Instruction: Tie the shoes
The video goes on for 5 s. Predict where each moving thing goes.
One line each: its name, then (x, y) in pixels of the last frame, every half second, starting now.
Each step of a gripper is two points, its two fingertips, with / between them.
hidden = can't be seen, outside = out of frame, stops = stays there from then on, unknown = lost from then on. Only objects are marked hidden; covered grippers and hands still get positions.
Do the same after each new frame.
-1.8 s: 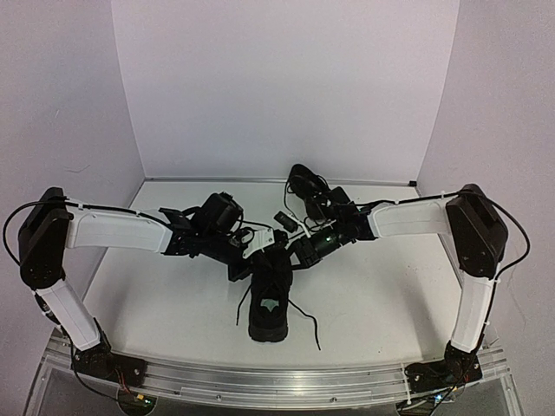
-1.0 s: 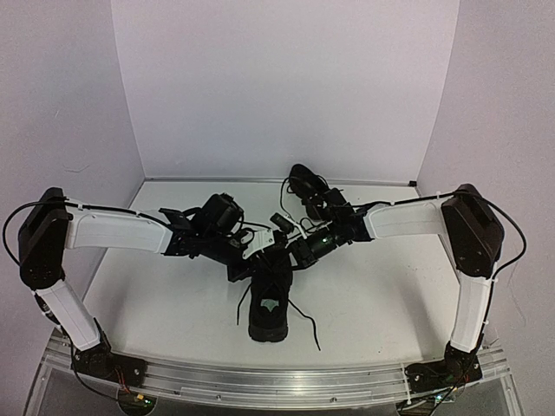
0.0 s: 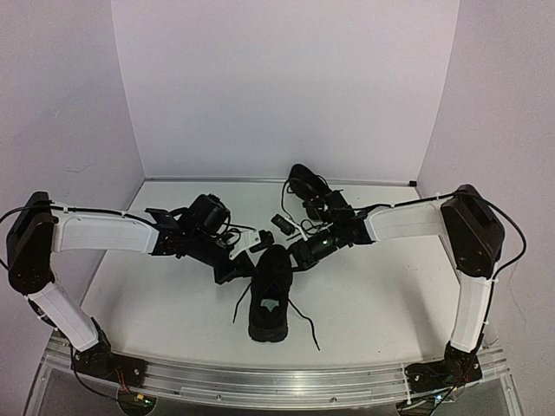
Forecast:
left gripper: (256, 273)/(256, 270) (259, 269)/(259, 266) (267, 271)/(267, 267) (267, 268)/(267, 265) (267, 269)/(267, 266) (267, 270)/(267, 267) (268, 268)/(268, 264) (268, 267)/(268, 263) (266, 268)/(266, 264) (261, 269)/(261, 266) (257, 272)/(257, 269)

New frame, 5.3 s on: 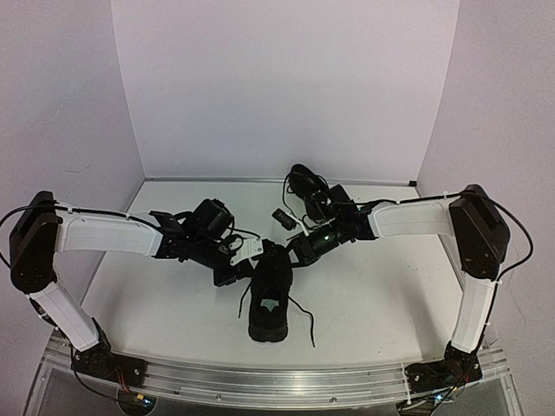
left gripper: (256, 275)/(256, 272) (252, 274)/(252, 271) (257, 263)/(256, 261) (267, 278)/(267, 273) (270, 283)/(270, 279) (271, 283)/(271, 280) (272, 279)/(272, 277) (273, 276)/(273, 273) (280, 273)/(280, 270) stops

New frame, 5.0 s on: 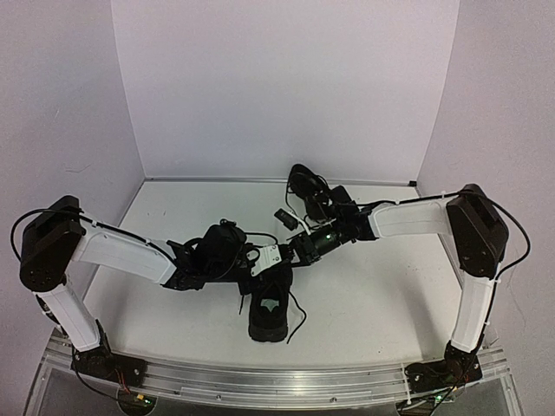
left gripper: (283, 270)/(283, 268) (284, 268)/(284, 265) (283, 270)/(283, 268) (283, 271)/(283, 269) (283, 271)/(283, 269) (283, 271)/(283, 269) (282, 272)/(281, 269) (273, 271)/(272, 266) (264, 268)/(263, 262) (269, 266)/(268, 262) (268, 264)/(267, 261)
right gripper: (276, 262)/(278, 267) (287, 245)/(293, 249) (284, 260)/(289, 264) (281, 265)/(285, 270) (278, 265)/(282, 271) (277, 266)/(279, 270) stops

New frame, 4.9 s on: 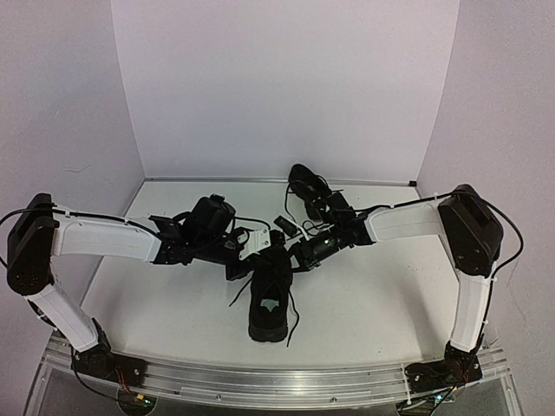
left gripper: (270, 264)/(269, 262) (264, 262)/(263, 259) (259, 261)/(258, 258) (252, 262)/(251, 260) (245, 264)/(244, 262) (243, 268)/(242, 265) (243, 270)/(242, 267) (243, 271)/(242, 268) (244, 272)/(243, 269) (241, 272)/(241, 269) (238, 265)/(238, 262)
right gripper: (276, 269)/(277, 271) (277, 266)/(278, 269) (280, 265)/(281, 268) (288, 269)/(290, 272) (296, 273)/(298, 275) (295, 269)/(298, 272) (291, 267)/(295, 271) (288, 270)/(290, 273) (284, 272)/(286, 275) (286, 270)/(287, 273) (297, 271)/(299, 274)

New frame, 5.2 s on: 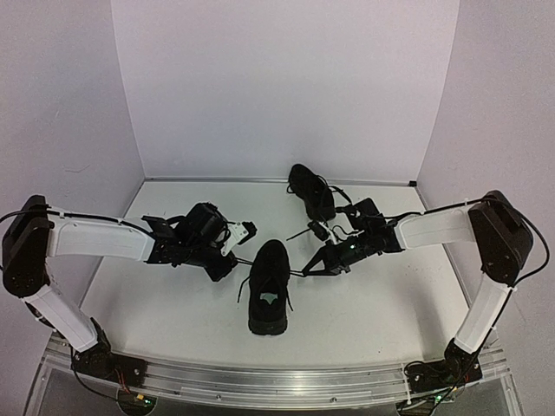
black lace-up shoe: (269, 289) (269, 288) (269, 287) (269, 287) (269, 287) (269, 287) (269, 287) (269, 287) (268, 281) (265, 269) (263, 228)
left gripper: (238, 262)/(237, 259) (239, 261)/(238, 259) (239, 261)/(239, 258) (239, 262)/(239, 258) (239, 262)/(239, 258) (239, 261)/(239, 257) (249, 245)/(252, 241) (247, 292)/(250, 287) (254, 321)/(256, 315) (271, 312)/(273, 306) (260, 259)/(262, 253)
right gripper: (302, 272)/(304, 275) (306, 272)/(308, 275) (310, 272)/(312, 275) (312, 273)/(314, 276) (312, 273)/(314, 276) (309, 265)/(312, 269) (299, 233)/(303, 238) (294, 279)/(297, 284) (287, 309)/(290, 313) (276, 301)/(281, 306) (271, 253)/(274, 257)

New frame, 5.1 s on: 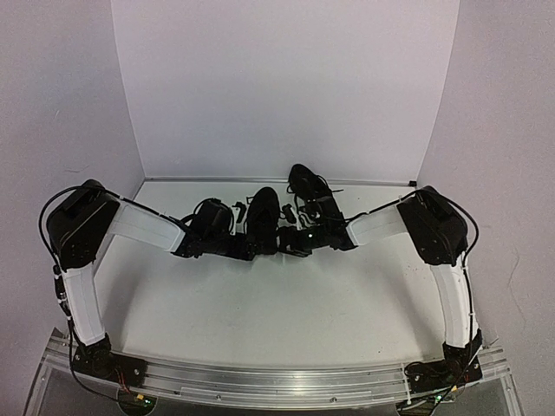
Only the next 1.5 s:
black lace-up shoe: (263, 222) (261, 197) stops
left gripper: (259, 251)/(260, 246) (263, 224)/(263, 219) (238, 222)/(238, 218) (220, 222)/(221, 218)
right gripper: (270, 246)/(273, 250) (270, 216)/(272, 221) (294, 221)/(297, 226) (311, 226)/(314, 231)

